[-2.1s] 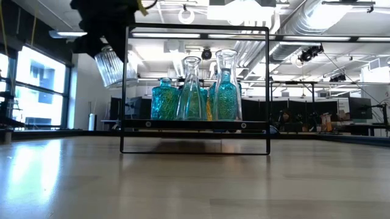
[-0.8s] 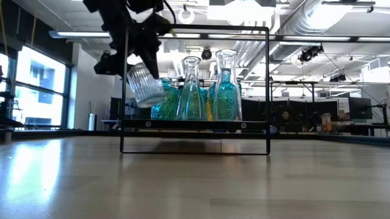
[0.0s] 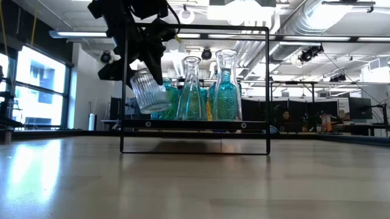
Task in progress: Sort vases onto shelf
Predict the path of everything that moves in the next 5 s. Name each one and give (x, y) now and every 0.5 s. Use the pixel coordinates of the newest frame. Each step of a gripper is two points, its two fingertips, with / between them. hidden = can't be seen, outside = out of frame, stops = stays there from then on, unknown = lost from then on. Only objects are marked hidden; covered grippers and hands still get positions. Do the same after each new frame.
clear ribbed glass vase: (149, 91) (154, 90) (144, 94) (148, 94) (151, 98) (153, 99) (154, 100) (153, 100) (149, 100) stops
robot's left gripper: (144, 97)/(159, 87) (148, 96)/(163, 86) (144, 102)/(158, 93) (146, 96)/(160, 89) (146, 103)/(160, 97) (149, 103)/(164, 95) (148, 104)/(165, 95) (155, 92)/(171, 83) (148, 84)/(164, 74) (142, 64)/(157, 51) (116, 51)/(120, 45)

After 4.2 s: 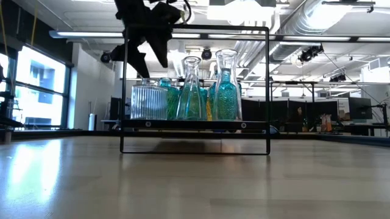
clear ribbed glass vase: (149, 100) (149, 100) (149, 100) (149, 100) (149, 100) (149, 100) (149, 100) (151, 100) (153, 100) (157, 100) (161, 100)
robot's left gripper: (148, 81)/(164, 70) (126, 56)/(137, 44) (109, 57)/(110, 56) (114, 86)/(114, 86) (126, 85)/(126, 85) (130, 83)/(130, 83) (139, 81)/(139, 81) (140, 83)/(140, 83) (147, 80)/(147, 80) (152, 81)/(152, 81) (161, 81)/(161, 81)

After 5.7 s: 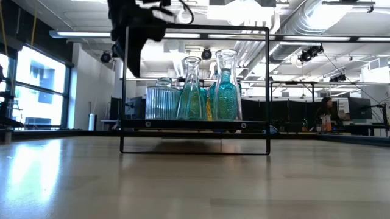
robot's left gripper: (138, 76)/(138, 76) (142, 88)/(142, 88) (144, 93)/(144, 93) (149, 88)/(149, 88) (154, 84)/(154, 84) (148, 87)/(148, 87) (147, 92)/(147, 92) (153, 89)/(153, 89) (155, 87)/(155, 87) (153, 81)/(153, 81) (166, 66)/(166, 66)

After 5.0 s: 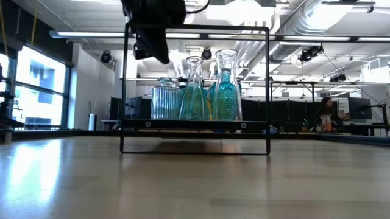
robot's left gripper: (166, 66)/(166, 66) (188, 52)/(188, 52) (194, 61)/(194, 61) (195, 68)/(195, 68) (195, 69)/(195, 69) (190, 64)/(190, 64) (153, 65)/(153, 65) (146, 83)/(146, 83) (151, 83)/(151, 83) (150, 84)/(150, 84) (152, 88)/(152, 88)

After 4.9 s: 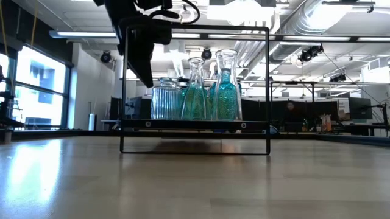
robot's left gripper: (151, 88)/(151, 88) (154, 85)/(154, 85) (157, 84)/(157, 84) (163, 86)/(163, 86) (164, 83)/(164, 83) (170, 18)/(170, 17) outside outside (75, 18)/(75, 17) (86, 27)/(86, 26) (88, 19)/(88, 18)

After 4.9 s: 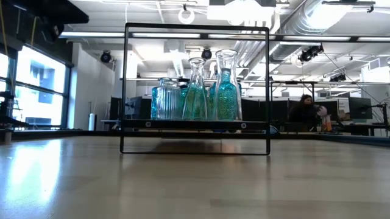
robot's left gripper: (89, 22)/(89, 21) (88, 34)/(88, 34) (90, 51)/(90, 51) (91, 59)/(91, 59) (90, 59)/(90, 59) (97, 65)/(97, 65) (99, 73)/(99, 73) stops
robot's right gripper: outside outside outside outside outside (323, 18)/(314, 26) (302, 40)/(300, 45) (300, 45)/(299, 51) (300, 47)/(299, 53) stops

